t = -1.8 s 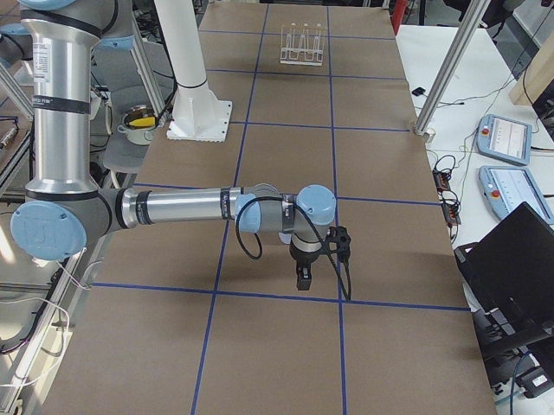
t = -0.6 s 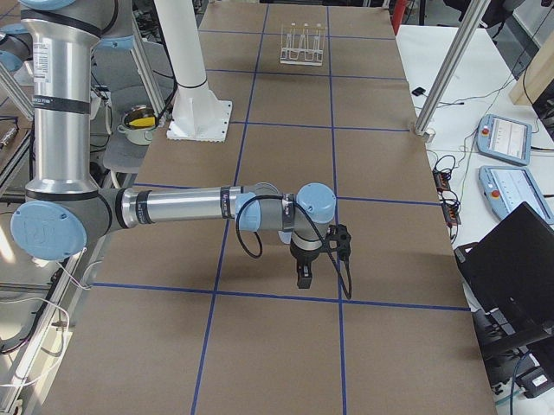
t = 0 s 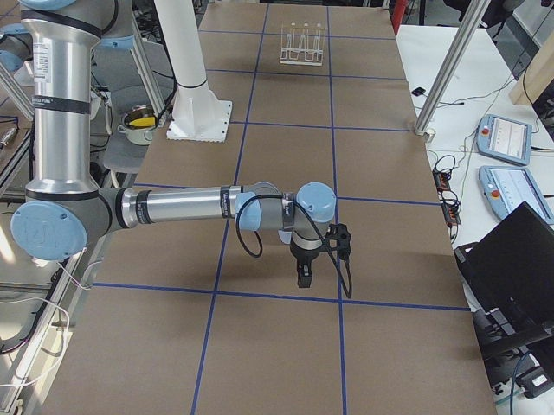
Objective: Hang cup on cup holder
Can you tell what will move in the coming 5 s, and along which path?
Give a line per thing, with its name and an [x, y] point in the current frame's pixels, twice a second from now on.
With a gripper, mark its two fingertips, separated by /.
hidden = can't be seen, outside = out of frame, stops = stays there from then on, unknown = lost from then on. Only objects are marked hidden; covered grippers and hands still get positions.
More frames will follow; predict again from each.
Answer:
light blue cup: [286, 229] [286, 229] [286, 229] [286, 229] [286, 229] [286, 229] [286, 229] [286, 229] [286, 229] [286, 228] [291, 214]
robot's right gripper: [298, 253]/[301, 282] [298, 252]/[301, 281] [298, 251]/[300, 280] [297, 247]/[300, 275] [293, 234]/[296, 260] [289, 225]/[293, 250] [288, 223]/[290, 247] [288, 224]/[289, 248] [286, 225]/[287, 248] [286, 234]/[286, 238] [289, 223]/[289, 224]

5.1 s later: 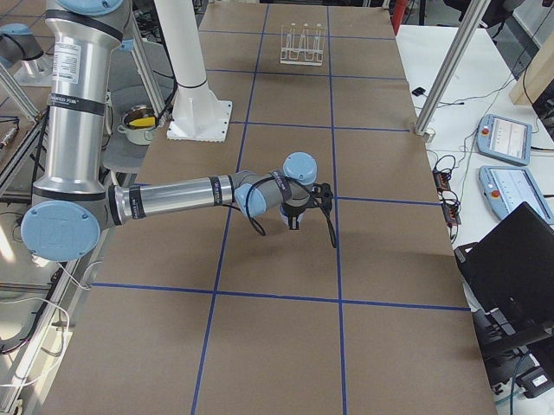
light blue cup: [292, 213] [309, 190] hidden hidden hidden hidden hidden [296, 40] [291, 33] [283, 24] [281, 22]
robot's left gripper: outside outside [317, 7]/[317, 11] [318, 24]/[320, 23] [308, 38]/[312, 34] [299, 47]/[305, 38] [297, 47]/[306, 31] [291, 44]/[300, 26] [284, 36]/[295, 16] [280, 35]/[291, 14] [275, 29]/[288, 8]
robot's right gripper: [290, 221]/[290, 222] [303, 201]/[303, 202] [317, 174]/[317, 175] [318, 146]/[317, 147] [308, 114]/[308, 115] [300, 87]/[300, 89] [293, 69]/[293, 70] [291, 54]/[290, 55] [285, 44]/[285, 45] [277, 36]/[277, 37] [272, 32]/[271, 33]

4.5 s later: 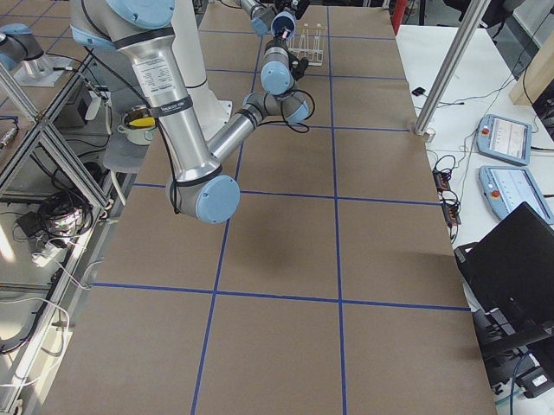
light blue cup: [283, 24] [281, 22] [279, 20] [278, 19] [279, 20] [280, 21] [281, 21] [286, 21] [299, 18] [312, 15] [326, 12]
robot's left gripper: [280, 35]/[291, 14] [275, 29]/[288, 8] [269, 30]/[283, 10] [268, 31]/[281, 10] [269, 31]/[282, 11] [270, 30]/[282, 11] [273, 29]/[283, 13] [274, 29]/[284, 13] [276, 28]/[285, 12] [291, 19]/[300, 3] [315, 17]/[322, 4]
robot's right gripper: [277, 36]/[277, 37] [272, 32]/[271, 33] [271, 32]/[270, 33] [273, 33]/[272, 34] [273, 33]/[272, 34] [273, 33]/[272, 34] [273, 33]/[273, 34] [284, 37]/[280, 44] [295, 33]/[285, 55] [309, 42]/[300, 66] [330, 77]/[324, 103]

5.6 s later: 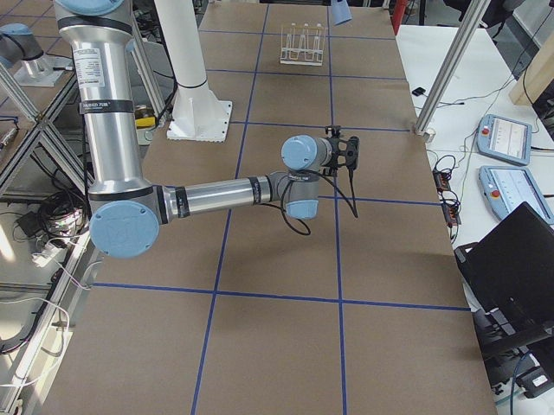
light blue cup: [340, 10] [334, 14] [329, 18] [323, 22] [320, 25] [320, 28] [318, 33] [317, 39] [316, 43] [315, 48] [314, 48]
robot's left gripper: [333, 9]/[336, 5] [335, 7]/[336, 8] [330, 5]/[330, 10] [319, 14]/[319, 20] [316, 19]/[316, 25] [316, 21]/[316, 28] [314, 27]/[313, 34] [314, 31]/[313, 38] [313, 34]/[312, 41] [315, 26]/[314, 35] [316, 9]/[315, 17]
robot's right gripper: [340, 134]/[337, 161] [345, 164]/[346, 191] [348, 188]/[353, 214] [340, 203]/[347, 229] [333, 207]/[339, 233] [332, 206]/[339, 231] [332, 205]/[338, 231] [332, 205]/[338, 231] [333, 205]/[340, 230] [334, 205]/[340, 231] [332, 213]/[336, 239]

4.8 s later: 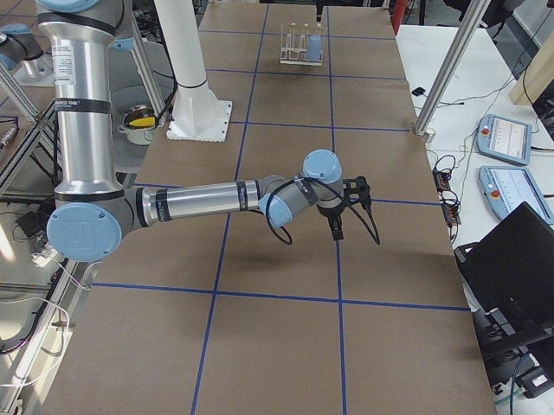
robot's left gripper: [316, 16]/[315, 24] [314, 2]/[313, 11] outside/[312, 1] outside/[314, 1] outside/[312, 2] outside/[310, 3] outside/[310, 1] outside stops
robot's right gripper: [332, 208]/[338, 234] [331, 223]/[336, 250] [326, 238]/[332, 266] [317, 245]/[323, 274] [308, 247]/[312, 275] [302, 245]/[306, 274] [302, 243]/[306, 272] stops

